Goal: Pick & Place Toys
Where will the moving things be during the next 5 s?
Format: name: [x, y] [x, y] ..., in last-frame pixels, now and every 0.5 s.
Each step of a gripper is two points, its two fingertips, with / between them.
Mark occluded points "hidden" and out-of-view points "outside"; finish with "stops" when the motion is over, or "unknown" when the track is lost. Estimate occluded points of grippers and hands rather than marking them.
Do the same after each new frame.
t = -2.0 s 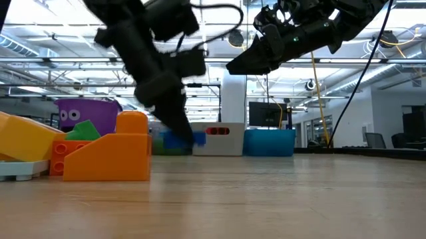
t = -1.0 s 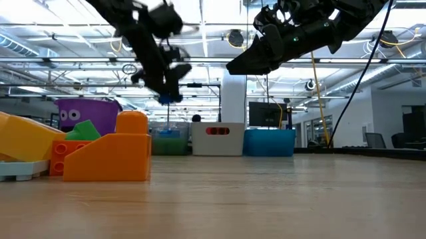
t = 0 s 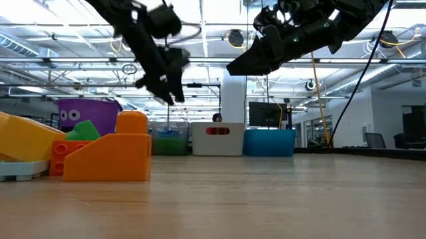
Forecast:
dark green block: [85, 135] [85, 135] [85, 135] [97, 139] [148, 146] [163, 127] [163, 132] stops
robot's left gripper: [174, 104]/[183, 102] [162, 86]/[164, 78] [125, 121]/[118, 119] [130, 148]/[124, 152] [138, 158]/[138, 163] [170, 114]/[172, 115] [165, 103]/[170, 103] [167, 116]/[177, 117] [154, 105]/[163, 100] [78, 99]/[75, 93] [22, 129]/[18, 132]

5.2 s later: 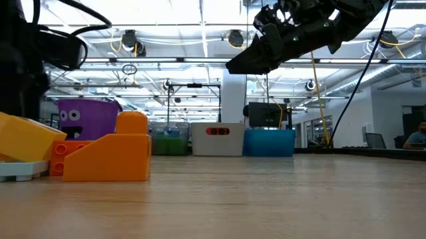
teal block: hidden hidden hidden hidden [151, 78] [159, 92] [172, 115] [178, 129] stops
robot's left gripper: [33, 134]/[20, 139] [36, 152]/[13, 161] [30, 164]/[19, 169] [58, 151]/[51, 155] [144, 96]/[145, 98] [177, 82]/[183, 83] [180, 109]/[187, 108] [177, 96]/[193, 92] [162, 98]/[174, 84] [137, 85]/[127, 57] [95, 160]/[69, 155]

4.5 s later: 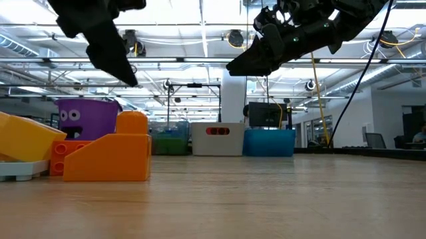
red-orange studded brick: [75, 158] [77, 158] [85, 151] [118, 116] [151, 81] [171, 60] hidden hidden hidden hidden hidden
orange sloped block: [112, 152] [120, 152] [126, 152] stops
yellow block: [27, 138] [25, 138] [23, 140] [16, 147] [9, 155] [5, 160] stops
pale blue flat brick: [19, 170] [19, 170] [22, 170] [35, 168] [47, 166] [55, 165] stops
robot's left gripper: [137, 85]/[127, 57] [95, 160]/[69, 155] [102, 169]/[89, 175] [119, 164]/[117, 166] [161, 106]/[163, 104] [169, 70]/[175, 69] [163, 102]/[169, 103] [156, 117]/[168, 119] [165, 110]/[181, 110] [183, 90]/[197, 85] [177, 69]/[182, 49]

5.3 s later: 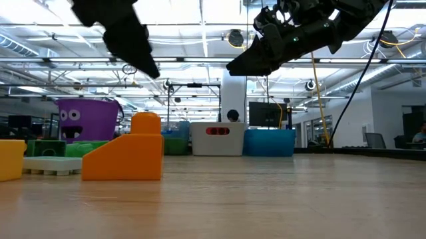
orange sloped block: [126, 152] [126, 152] [126, 152] [128, 152] [173, 56] [167, 75] [161, 95] [159, 119] [158, 129] stops
robot's left gripper: [161, 75]/[154, 52] [141, 135]/[115, 122] [148, 146]/[126, 142] [148, 149]/[138, 146] [180, 59]/[180, 48] [171, 48]/[177, 44] [161, 90]/[168, 90] [159, 122]/[169, 123] [166, 104]/[176, 104] [172, 72]/[177, 67] [149, 100]/[150, 97]

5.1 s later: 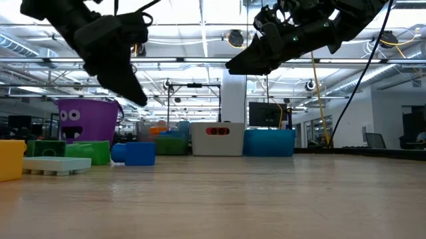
blue single-stud block: [134, 153] [134, 153] [134, 153] [146, 124] [158, 95] [166, 79] [158, 116] [158, 127] [160, 132] stops
robot's left gripper: [148, 104]/[149, 100] [162, 94]/[164, 87] [157, 129]/[159, 124] [144, 169]/[140, 174] [169, 129]/[170, 128] [170, 80]/[177, 79] [159, 123]/[168, 123] [156, 126]/[172, 127] [168, 101]/[184, 94] [125, 116]/[125, 113] [99, 142]/[78, 154]

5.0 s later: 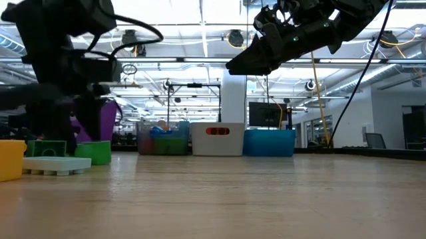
light green block: [91, 153] [101, 152] [111, 152] [111, 152] [128, 140] [169, 90] [175, 111] [175, 124] [176, 130] stops
robot's left gripper: [99, 142]/[78, 154] [127, 142]/[115, 151] [121, 148]/[110, 154] [121, 159]/[111, 165] [135, 148]/[133, 149] [178, 84]/[185, 83] [177, 113]/[186, 112] [171, 127]/[188, 127] [164, 89]/[183, 82] [141, 84]/[154, 65] [53, 133]/[55, 125]

